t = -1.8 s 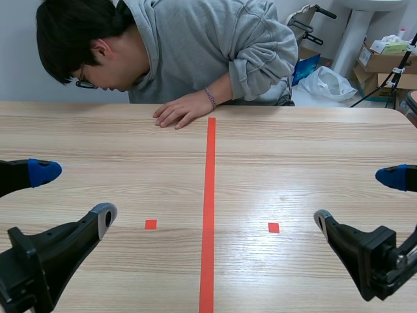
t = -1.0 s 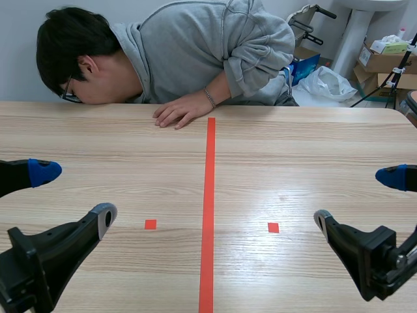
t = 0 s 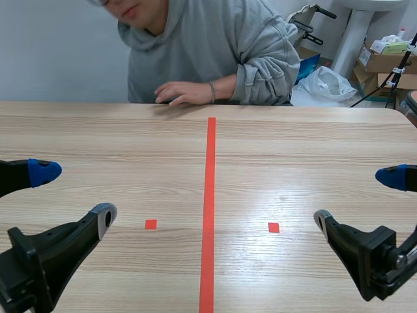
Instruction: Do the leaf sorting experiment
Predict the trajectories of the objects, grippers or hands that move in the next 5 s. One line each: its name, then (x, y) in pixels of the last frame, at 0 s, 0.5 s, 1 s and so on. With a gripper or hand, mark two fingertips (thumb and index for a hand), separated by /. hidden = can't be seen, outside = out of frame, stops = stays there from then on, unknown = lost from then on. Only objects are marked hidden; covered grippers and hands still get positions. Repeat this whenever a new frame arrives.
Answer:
robot's left gripper: (53, 178)/(100, 210) (53, 178)/(100, 210) (53, 178)/(100, 210) (53, 178)/(100, 210) (53, 178)/(100, 210) (53, 178)/(100, 210) (55, 184)/(102, 218) (86, 174)/(119, 202) (150, 163)/(175, 191) (196, 167)/(217, 200) (199, 170)/(214, 196)

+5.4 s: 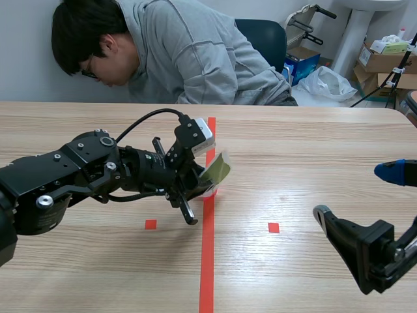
broad green leaf card on red block: (213, 175) (217, 175) (146, 132) (79, 97) (53, 111) (49, 131) (50, 136) (52, 139) stops
robot's left gripper: (206, 181)/(207, 183) (210, 179)/(210, 179) (204, 157)/(204, 157) (68, 107)/(68, 107) (44, 103)/(44, 103) (45, 140)/(45, 140) (45, 141)/(45, 141) (29, 137)/(60, 144) (20, 136)/(62, 153) (61, 173)/(104, 222) (81, 209)/(133, 270)

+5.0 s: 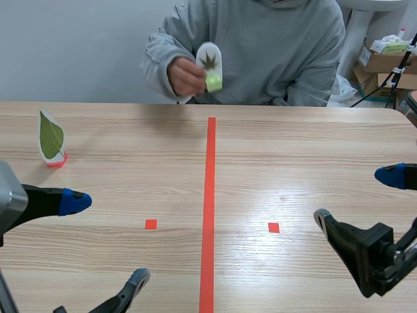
star-shaped leaf card on green block: (210, 67) (211, 163) stops
hand on the left: (203, 69)/(205, 75) (203, 155)/(205, 168) (207, 117)/(209, 132) (217, 65)/(218, 81) outside outside outside outside outside outside outside
robot's left gripper: (81, 209)/(133, 270) (84, 198)/(142, 244) (84, 203)/(141, 250) (84, 202)/(141, 249) (83, 202)/(141, 250) (83, 202)/(141, 250) (83, 210)/(139, 261) (85, 179)/(122, 222) (148, 151)/(173, 186) (189, 139)/(216, 171) (197, 145)/(225, 176)

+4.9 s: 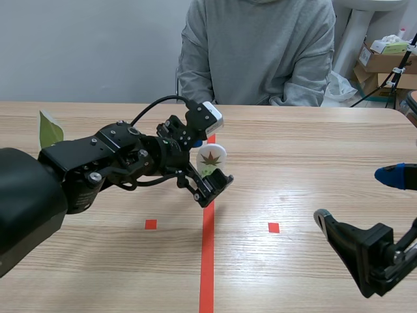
star-shaped leaf card on green block: (211, 165) (211, 165) (210, 173) (208, 181) (154, 171) (62, 171) (36, 178) stops
robot's left gripper: (197, 146)/(225, 177) (204, 151)/(218, 166) (220, 156)/(221, 157) (214, 166)/(215, 167) (142, 154)/(143, 154) (39, 155)/(39, 155) (25, 164)/(26, 164) (14, 167)/(33, 166) (13, 152)/(56, 156) (86, 166)/(126, 203) (93, 216)/(132, 263)

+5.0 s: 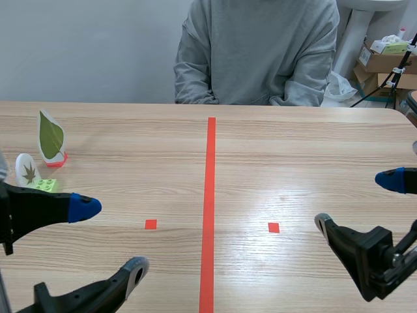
branched leaf card on blue block: hidden (210, 118) (210, 147) (210, 161) stops
hand on the left: outside (220, 122)/(204, 132) (232, 147)/(186, 156) outside outside outside outside outside outside outside outside
robot's left gripper: (93, 216)/(132, 263) (63, 196)/(102, 242) (63, 201)/(102, 248) stops
robot's right gripper: (324, 217)/(381, 181) (325, 219)/(382, 183) (325, 219)/(382, 183) (325, 219)/(382, 183) (325, 219)/(382, 183) (325, 219)/(382, 183) (325, 219)/(382, 183) (329, 216)/(386, 178) (302, 165)/(341, 127) (235, 166)/(261, 131) (185, 181)/(210, 142)

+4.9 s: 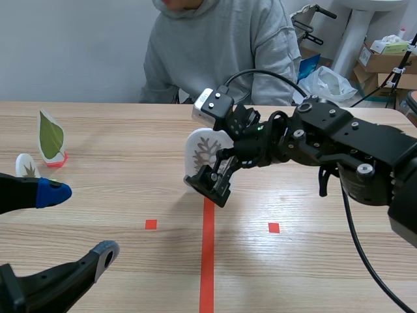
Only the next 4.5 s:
branched leaf card on blue block: (210, 161) (210, 162) (207, 166) (208, 168) (249, 129) (360, 112) (382, 138) (377, 147) (377, 154) (377, 156)
robot's right gripper: (187, 177)/(213, 139) (193, 171)/(206, 152) (201, 166)/(204, 161) (202, 165)/(204, 163) (229, 137)/(231, 135) (356, 105)/(360, 105) (381, 129)/(384, 129) (376, 137)/(379, 138) (371, 147)/(384, 148) (347, 151)/(385, 150)

